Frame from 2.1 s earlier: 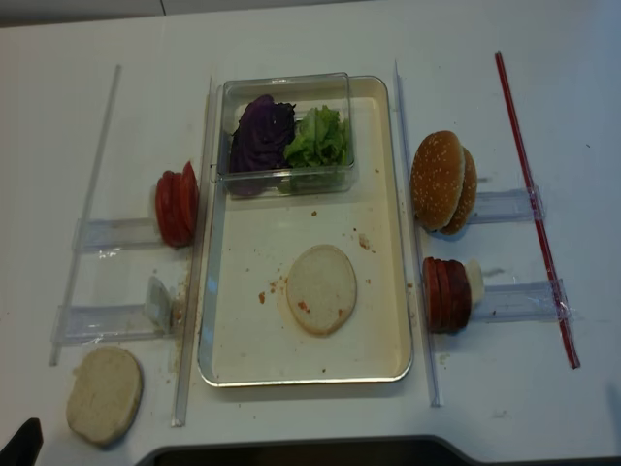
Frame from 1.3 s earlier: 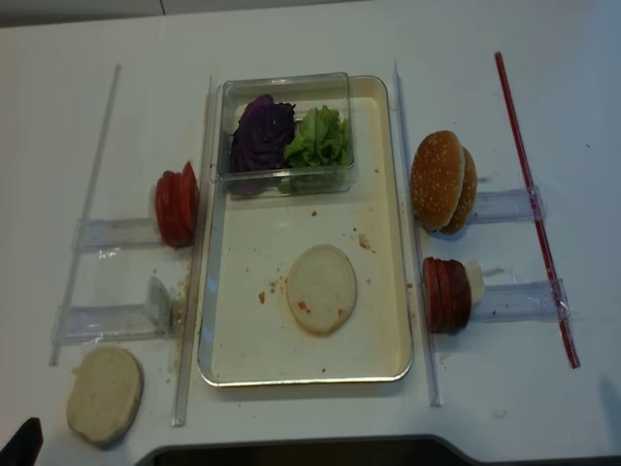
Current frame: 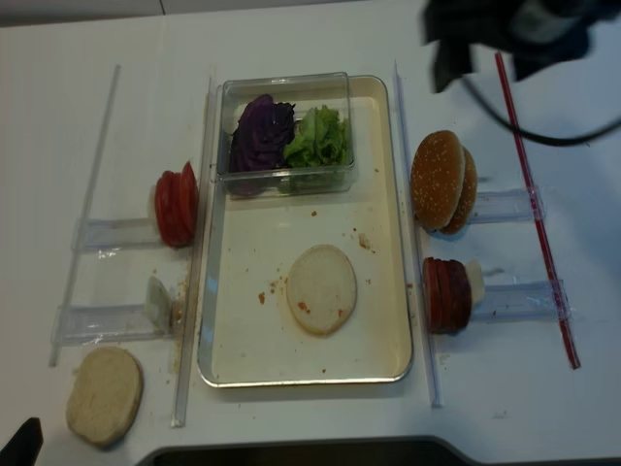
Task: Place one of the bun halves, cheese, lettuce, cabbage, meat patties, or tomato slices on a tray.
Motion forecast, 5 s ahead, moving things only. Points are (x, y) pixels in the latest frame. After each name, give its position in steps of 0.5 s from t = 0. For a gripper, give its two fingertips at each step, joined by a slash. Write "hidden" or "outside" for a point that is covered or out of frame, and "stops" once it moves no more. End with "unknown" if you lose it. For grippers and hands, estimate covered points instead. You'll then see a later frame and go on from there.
green lettuce leaf: (318, 142) (318, 142) (318, 142) (319, 142) (320, 143) (320, 145) (319, 146) (319, 140) (317, 123) (301, 80) (301, 154)
right gripper: (439, 90)/(518, 79) (380, 110)/(451, 98) (321, 129)/(384, 117) (289, 146)/(345, 134) (290, 159)/(343, 149) (302, 160)/(329, 155) (310, 155)/(319, 154) (310, 142)/(318, 141) (309, 113)/(317, 113) (300, 67)/(309, 67) (300, 139)/(309, 138)

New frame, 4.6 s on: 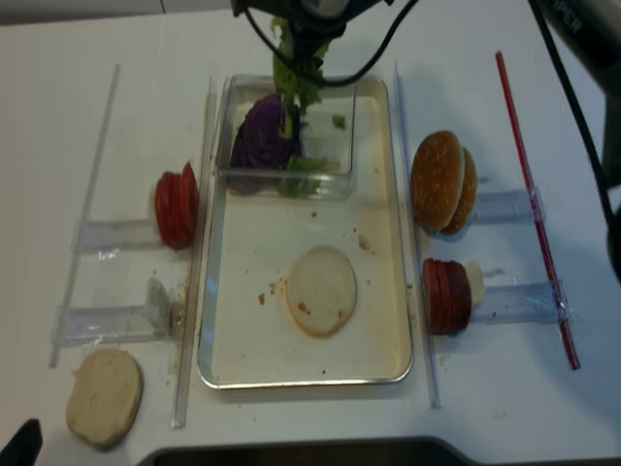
green lettuce leaf: (298, 70) (302, 174) (327, 252) (324, 276) (322, 285) stops
right gripper: (298, 57)/(307, 57) (301, 159)/(309, 158) (322, 234)/(331, 232) (317, 268)/(326, 266) (304, 288)/(332, 280) (311, 260)/(368, 245) (360, 186)/(424, 171) (408, 111)/(480, 98) (437, 66)/(513, 53) outside outside

